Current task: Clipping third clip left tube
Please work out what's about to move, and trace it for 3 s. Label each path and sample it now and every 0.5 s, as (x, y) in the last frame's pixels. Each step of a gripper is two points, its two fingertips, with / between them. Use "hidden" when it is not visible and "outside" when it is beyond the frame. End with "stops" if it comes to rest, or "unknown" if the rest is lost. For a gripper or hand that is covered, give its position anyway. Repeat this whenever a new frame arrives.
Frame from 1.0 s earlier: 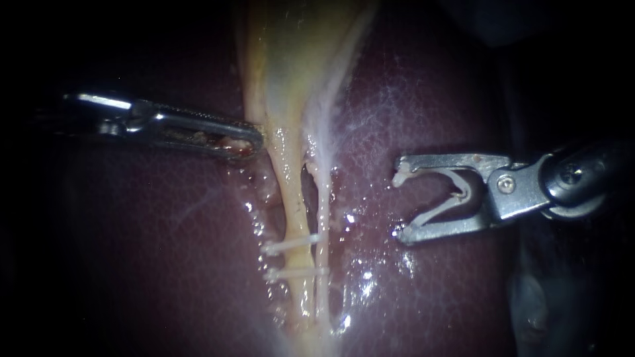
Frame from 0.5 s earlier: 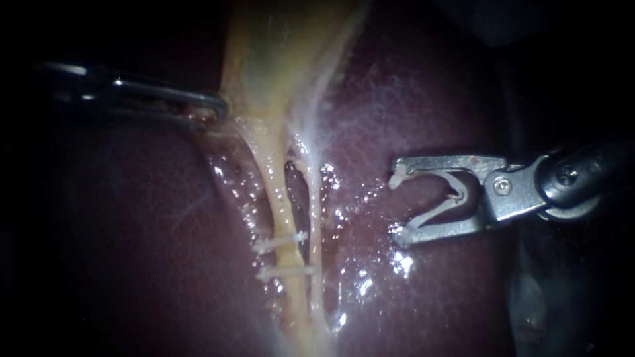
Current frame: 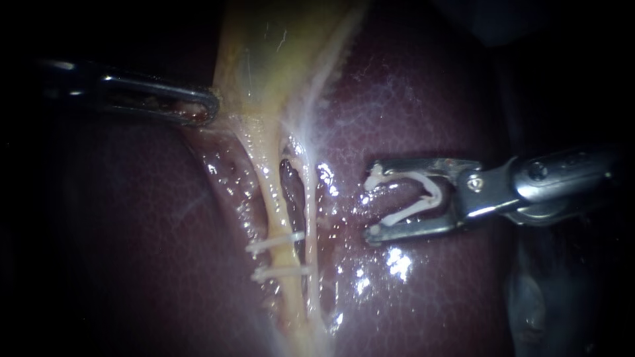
white surgical clip: (404, 200) (342, 207) (324, 209) (291, 210) (272, 188) (269, 182) (261, 183)
right gripper: (369, 170)/(366, 238) (312, 183)/(301, 240) (297, 189)/(288, 237) (266, 196)/(256, 237) (239, 173)/(236, 209) (234, 169)/(232, 200) (224, 179)/(221, 192)

